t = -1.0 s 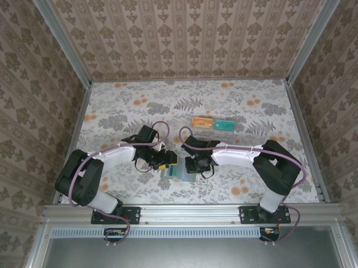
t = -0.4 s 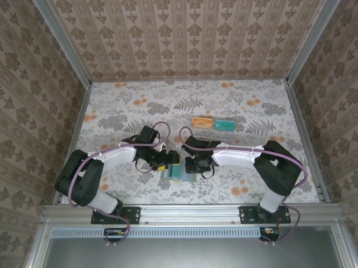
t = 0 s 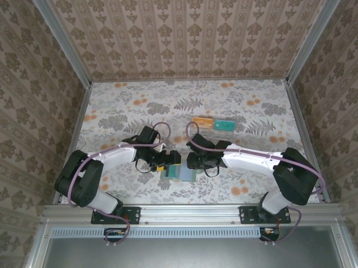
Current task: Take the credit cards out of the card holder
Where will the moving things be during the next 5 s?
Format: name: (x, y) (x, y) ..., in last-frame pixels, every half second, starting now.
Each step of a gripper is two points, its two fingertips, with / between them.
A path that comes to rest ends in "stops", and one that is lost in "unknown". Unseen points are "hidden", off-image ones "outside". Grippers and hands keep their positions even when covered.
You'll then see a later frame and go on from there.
robot's left gripper: (167, 168)/(180, 164) (176, 165)/(186, 162) (176, 161)/(182, 159) (162, 167)/(164, 166) (163, 171)/(164, 171) (163, 171)/(164, 170) (167, 172)/(168, 172) stops
robot's right gripper: (190, 164)/(197, 163) (195, 165)/(202, 165) (196, 164)/(203, 164) (183, 164)/(187, 164) (176, 168)/(181, 168) (177, 169)/(180, 170) (179, 170)/(182, 171) stops

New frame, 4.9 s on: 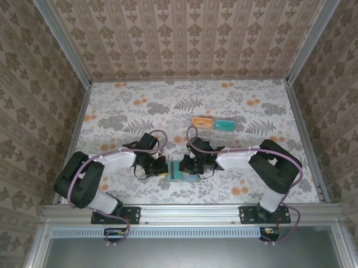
teal credit card with black stripe: (177, 170) (187, 168) (195, 162) (197, 146) hidden hidden hidden hidden hidden hidden hidden
robot's left gripper: (167, 173)/(167, 173) (167, 173)/(167, 173) (164, 170)/(167, 169) (152, 148)/(167, 142) (150, 146)/(165, 140) (150, 145)/(165, 139) (150, 143)/(165, 137) (149, 143)/(164, 137) (149, 143)/(164, 137) (149, 143)/(164, 137) (146, 145)/(162, 139)
robot's right gripper: (180, 170)/(182, 170) (188, 169)/(188, 169) (198, 163)/(198, 163) (202, 141)/(202, 141) (216, 131)/(216, 131) (224, 124)/(224, 124) (226, 126)/(226, 125) (225, 126)/(225, 126) (223, 128)/(224, 122) (222, 125)/(225, 116) (220, 122)/(238, 108)

